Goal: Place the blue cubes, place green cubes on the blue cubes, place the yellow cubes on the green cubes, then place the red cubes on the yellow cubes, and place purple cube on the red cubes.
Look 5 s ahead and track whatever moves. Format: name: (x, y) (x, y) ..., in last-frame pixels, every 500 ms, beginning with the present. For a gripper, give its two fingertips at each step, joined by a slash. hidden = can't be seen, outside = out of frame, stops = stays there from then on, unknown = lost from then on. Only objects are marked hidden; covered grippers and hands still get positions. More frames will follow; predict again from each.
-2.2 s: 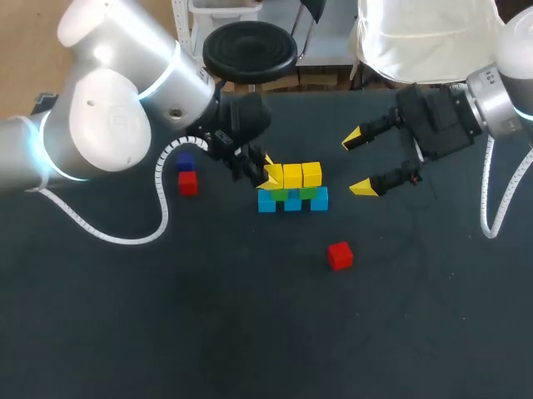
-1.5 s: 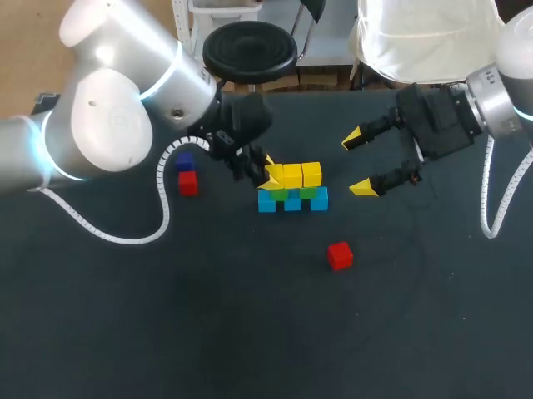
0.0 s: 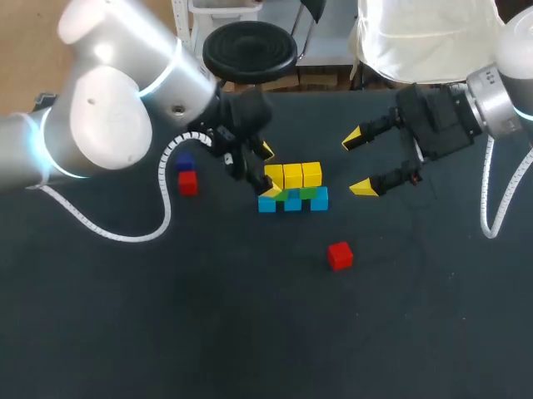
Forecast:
robot's left gripper: (269, 159)/(276, 191) (256, 156)/(264, 189) (244, 149)/(250, 183) (239, 146)/(244, 182) (232, 141)/(237, 178) (228, 133)/(232, 170) stops
robot's right gripper: (352, 188)/(345, 147) (352, 188)/(345, 147) (352, 188)/(345, 147) (352, 188)/(345, 147) (352, 188)/(345, 147) (352, 188)/(345, 147) (350, 202)/(340, 161) (357, 237)/(354, 198) (365, 247)/(364, 210) (365, 247)/(364, 210) (390, 277)/(374, 232)

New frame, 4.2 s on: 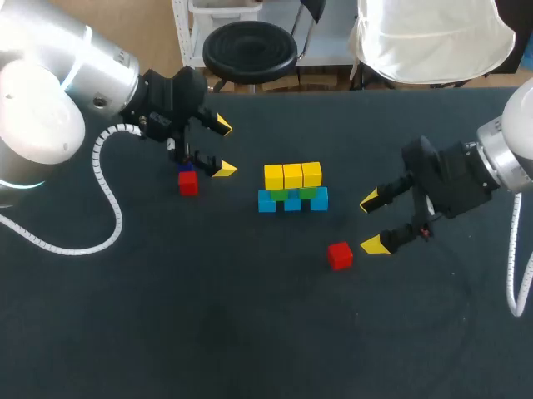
red cube: (340, 256) (340, 256) (340, 256) (340, 256) (340, 256) (340, 256) (340, 256) (342, 250) (344, 243) (348, 219) (346, 204)
robot's right gripper: (365, 247)/(364, 210) (366, 250)/(364, 212) (397, 281)/(378, 231) (363, 283)/(340, 235) (349, 268)/(327, 229) (358, 278)/(341, 237) (349, 274)/(332, 234) (343, 262)/(332, 240) (343, 249)/(337, 236) (349, 225)/(346, 211) (345, 207)/(343, 192)

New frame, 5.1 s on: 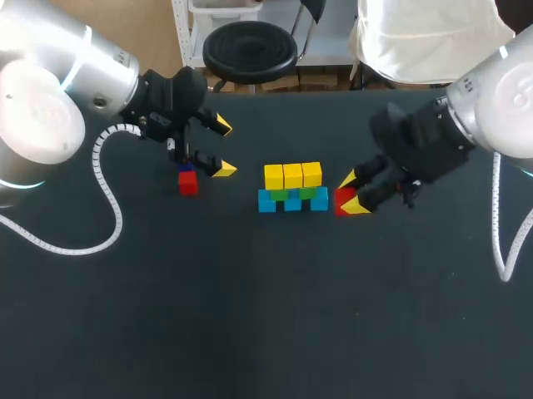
red cube: (346, 201) (346, 202) (330, 190) (327, 185) (323, 180) (320, 175) (317, 173) (315, 172) (312, 170) stops
robot's right gripper: (345, 208)/(343, 193) (345, 208)/(343, 193) (329, 197)/(328, 183) (318, 180)/(317, 165) (321, 183)/(319, 168) (318, 180)/(317, 166) (318, 179)/(317, 167) (313, 177)/(313, 164) (311, 175)/(311, 162) (310, 174)/(309, 161) (308, 173)/(307, 160)

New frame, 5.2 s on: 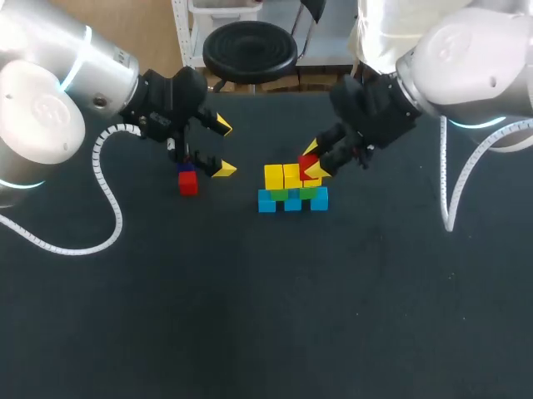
robot's right gripper: (309, 173)/(307, 160) (307, 170)/(306, 157) (306, 170)/(305, 158) (306, 170)/(305, 157) (304, 167)/(303, 154) (304, 168)/(303, 156) (304, 169)/(303, 155) (305, 176)/(304, 140) (332, 171)/(326, 130) (357, 178)/(348, 133) (361, 177)/(351, 133)

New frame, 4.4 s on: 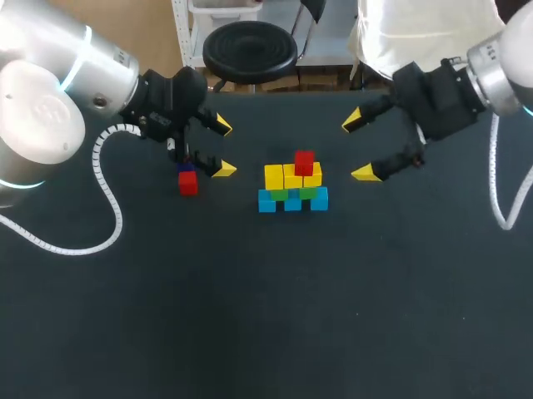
red cube: (188, 183) (188, 183) (188, 183) (188, 183) (188, 183) (188, 183) (188, 183) (188, 183) (190, 190) (194, 197) (199, 204)
robot's left gripper: (228, 132)/(232, 169) (228, 132)/(232, 170) (199, 133)/(200, 169) (191, 134)/(189, 168) (179, 156)/(178, 188) (172, 167)/(170, 197) (180, 171)/(177, 200) (189, 171)/(186, 201) (191, 180)/(190, 193) (197, 178)/(196, 189) (206, 189)/(206, 200)

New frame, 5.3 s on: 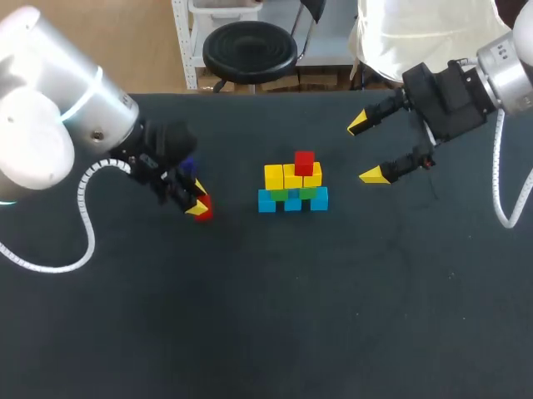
red cube: (202, 208) (201, 209) (200, 210) (200, 211) (202, 211) (204, 204) (205, 197) (212, 160) (231, 159) (231, 159) (246, 158)
robot's left gripper: (203, 197)/(203, 209) (196, 184)/(202, 216) (192, 194)/(202, 220) (192, 200)/(201, 221) (194, 203)/(202, 222) (195, 205)/(200, 218) (200, 199)/(204, 210) (208, 152)/(208, 165) (227, 150)/(226, 163) stops

